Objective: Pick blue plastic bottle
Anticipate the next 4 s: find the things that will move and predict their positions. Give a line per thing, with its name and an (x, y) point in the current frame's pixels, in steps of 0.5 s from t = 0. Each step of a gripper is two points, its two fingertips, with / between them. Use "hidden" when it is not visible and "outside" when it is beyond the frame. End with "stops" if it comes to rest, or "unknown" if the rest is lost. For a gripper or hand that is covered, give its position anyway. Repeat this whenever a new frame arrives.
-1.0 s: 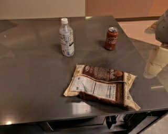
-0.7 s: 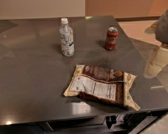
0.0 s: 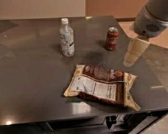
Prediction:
clear plastic bottle with blue label: (67, 39) (67, 39) (67, 39) (67, 39) (67, 39) (67, 39) (67, 38) (67, 37) (68, 35)
robot gripper: (128, 65)/(130, 29) (111, 57)/(117, 25) (93, 48)/(103, 21) (83, 45)/(92, 21) (73, 43)/(82, 21) (64, 40)/(73, 22) (63, 39)/(69, 27) (64, 37)/(66, 31) (65, 35)/(67, 29)

